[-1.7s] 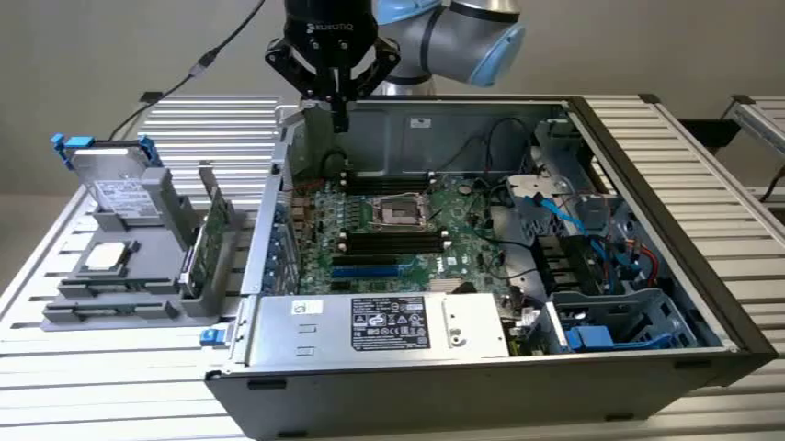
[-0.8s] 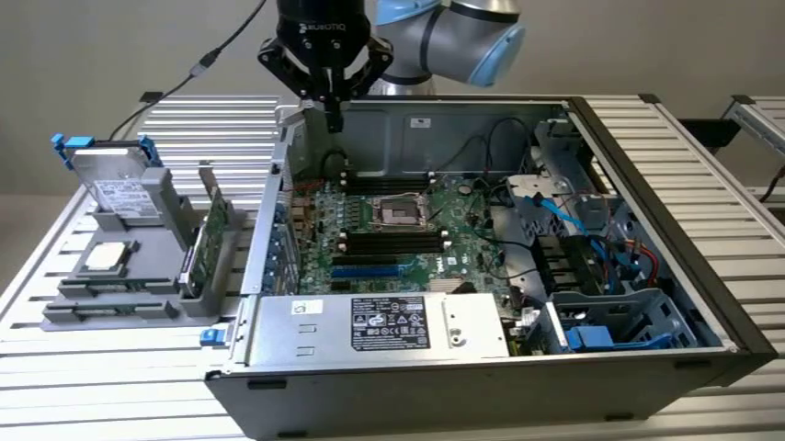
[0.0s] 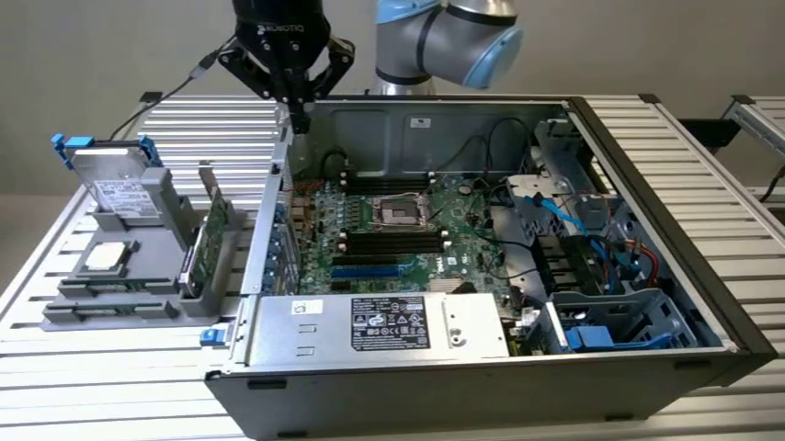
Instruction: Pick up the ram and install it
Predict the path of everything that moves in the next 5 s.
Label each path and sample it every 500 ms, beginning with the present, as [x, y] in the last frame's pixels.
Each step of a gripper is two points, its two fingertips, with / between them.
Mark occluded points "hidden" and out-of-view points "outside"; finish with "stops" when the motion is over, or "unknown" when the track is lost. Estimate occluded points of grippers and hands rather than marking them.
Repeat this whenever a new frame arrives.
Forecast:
gripper: [299, 127]/[298, 127] [275, 127]/[275, 127] [252, 126]/[252, 126] [229, 125]/[229, 125] [207, 124]/[207, 124] [185, 123]/[185, 123] [164, 124]/[163, 124] [142, 124]/[142, 124] [122, 126]/[121, 126] [107, 126]/[107, 126] [99, 127]/[99, 127]

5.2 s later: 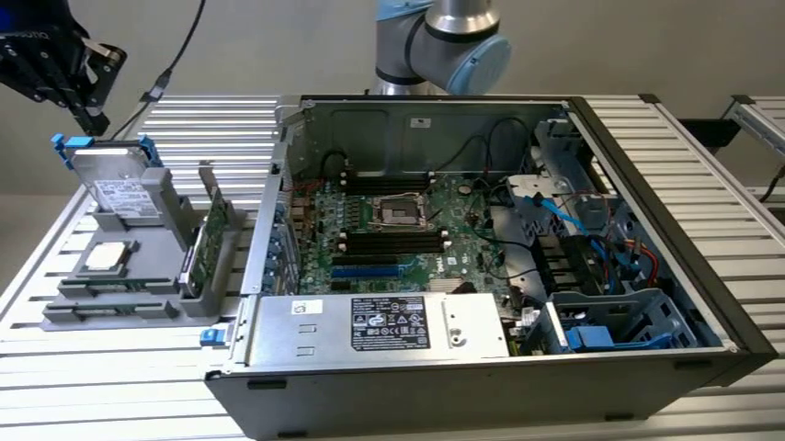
gripper: [97, 128]/[97, 128] [95, 130]/[95, 130] [94, 135]/[94, 135] [91, 138]/[91, 138] [88, 142]/[88, 142] stops

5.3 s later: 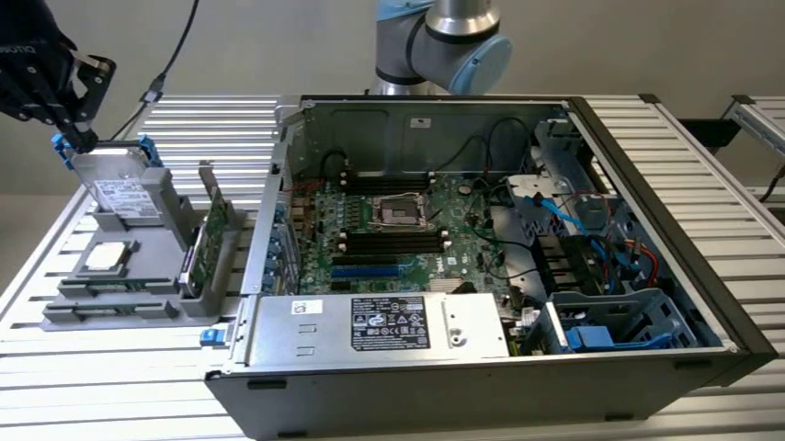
gripper: [87, 144]/[87, 144] [85, 145]/[85, 145] [83, 146]/[83, 146] [80, 148]/[80, 148] [76, 153]/[76, 154] [74, 158]/[73, 158] [75, 161]/[75, 161] [78, 163]/[77, 163] [79, 166]/[79, 166] stops

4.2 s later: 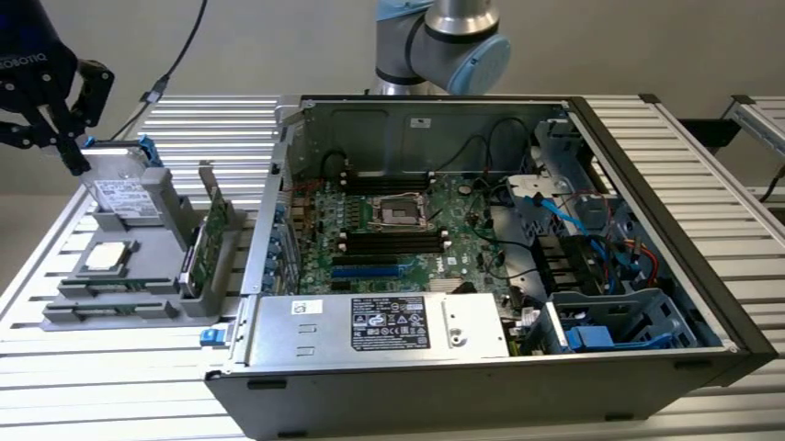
gripper: [79, 167]/[79, 167] [80, 169]/[80, 169] [81, 171]/[81, 171] [82, 172]/[82, 172] [83, 174]/[83, 174] [84, 175]/[84, 175] [85, 176]/[85, 176] stops

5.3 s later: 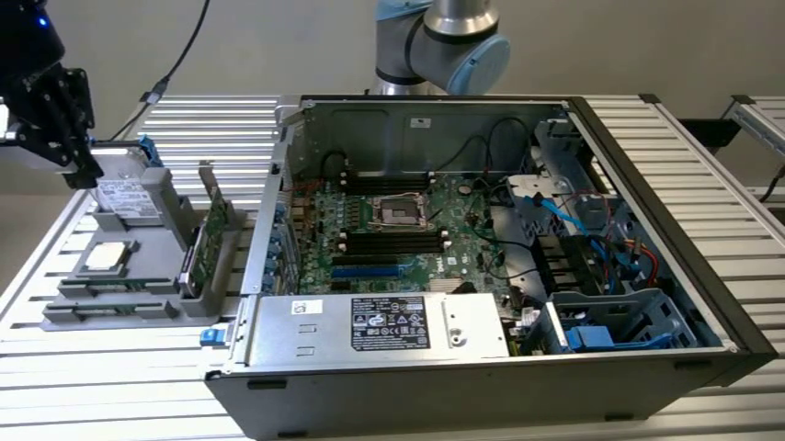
gripper: [89, 179]/[87, 182] [89, 173]/[79, 189] [75, 184]/[64, 201] [75, 196]/[64, 214] [77, 205]/[67, 222] [81, 211]/[71, 229] [86, 217]/[76, 234] [90, 222]/[80, 240] [93, 225]/[81, 248] [96, 231]/[85, 254] [99, 239]/[87, 262]

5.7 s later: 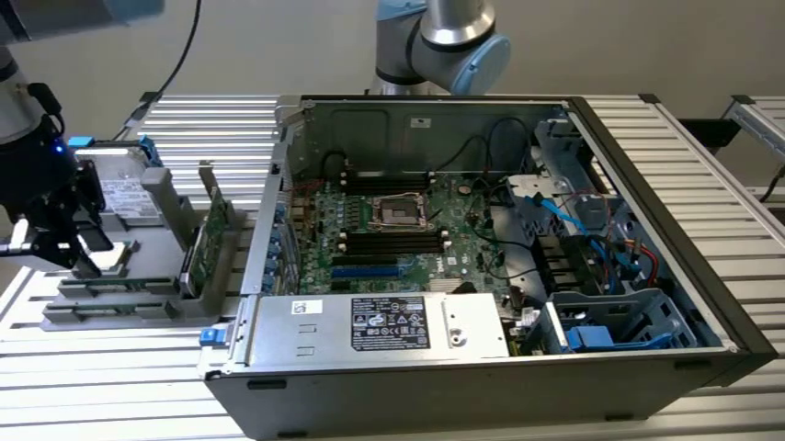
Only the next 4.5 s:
gripper: [101, 251]/[89, 275] [103, 260]/[91, 284] [105, 267]/[93, 291] [107, 273]/[96, 297] [110, 278]/[99, 303] [113, 284]/[102, 308] [116, 288]/[105, 313] [119, 293]/[109, 317] stops

